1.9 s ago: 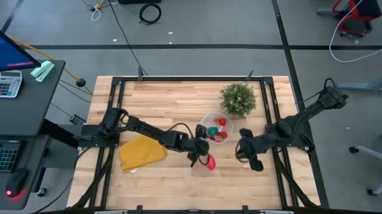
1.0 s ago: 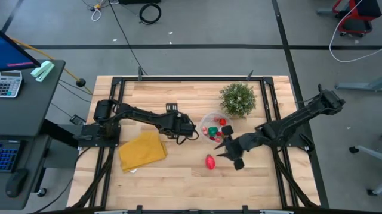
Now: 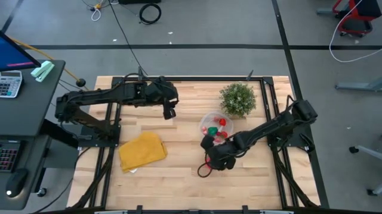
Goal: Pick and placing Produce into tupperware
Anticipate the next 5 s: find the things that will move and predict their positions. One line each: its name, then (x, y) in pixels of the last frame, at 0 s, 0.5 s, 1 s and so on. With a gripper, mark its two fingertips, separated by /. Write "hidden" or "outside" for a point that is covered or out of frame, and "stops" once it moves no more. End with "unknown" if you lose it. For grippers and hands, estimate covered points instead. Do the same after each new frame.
pink toy fruit: (210, 162) hidden hidden hidden hidden hidden hidden hidden (209, 170) stops
robot's left gripper: (176, 94)/(179, 101) (173, 96)/(175, 103) (174, 99)/(176, 106) (174, 99)/(176, 107) (174, 99)/(176, 107) (174, 99)/(176, 107) (174, 99)/(176, 107) (174, 99)/(176, 107) (173, 100)/(176, 106) (174, 107)/(176, 114) (175, 117)/(176, 125)
robot's right gripper: (213, 159)/(205, 153) (217, 160)/(208, 155) (215, 155)/(206, 153) (215, 163)/(205, 162) (214, 167)/(205, 165) (213, 168)/(204, 166) (213, 168)/(204, 165) (215, 156)/(210, 147) (214, 167)/(215, 156) (210, 174)/(214, 164) (207, 177)/(212, 168)

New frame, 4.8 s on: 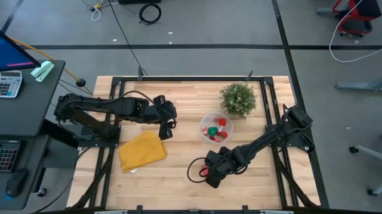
pink toy fruit: (209, 170) (205, 171) (202, 171) (200, 170) (200, 169) (200, 168) (200, 168) (198, 167) hidden hidden hidden
robot's left gripper: (175, 114)/(176, 121) (175, 121)/(176, 129) stops
robot's right gripper: (208, 174)/(213, 164) (207, 180)/(211, 170) (205, 179)/(209, 169) (203, 175)/(205, 164) (202, 172)/(204, 161) (202, 171)/(204, 162) (202, 172)/(203, 162) (201, 171)/(202, 163) (208, 150)/(211, 142) (215, 126)/(219, 119) (208, 124)/(213, 115)

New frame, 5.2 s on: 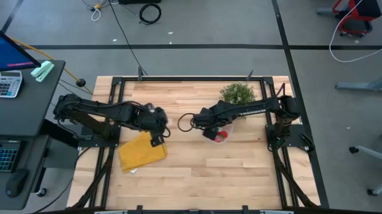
robot's left gripper: (163, 122)/(165, 129) (128, 109)/(133, 115) (135, 124)/(133, 132) (145, 153)/(140, 161) (148, 137)/(146, 145) (147, 135)/(145, 142) (151, 121)/(151, 129) (155, 116)/(156, 123) (155, 119)/(156, 125) (156, 120)/(156, 126) (155, 124)/(156, 130)
robot's right gripper: (212, 124)/(217, 115) (242, 114)/(249, 105) (242, 135)/(245, 125) (239, 165)/(235, 152) (231, 150)/(230, 137) (244, 142)/(241, 130) (241, 141)/(237, 129) (233, 134)/(231, 124) (232, 134)/(231, 124) (232, 135)/(231, 125) (232, 137)/(231, 128)

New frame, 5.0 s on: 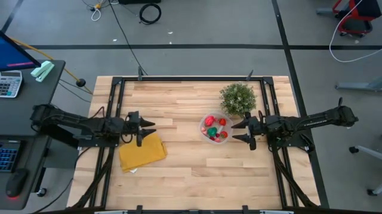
robot's left gripper: (155, 124)/(156, 130) (155, 123)/(156, 129) (155, 123)/(156, 130) (154, 121)/(155, 127) (146, 114)/(146, 121) (144, 113)/(144, 119) (145, 114)/(145, 120) (146, 113)/(147, 119) (146, 113)/(147, 119) (146, 113)/(147, 119) (148, 116)/(149, 123)

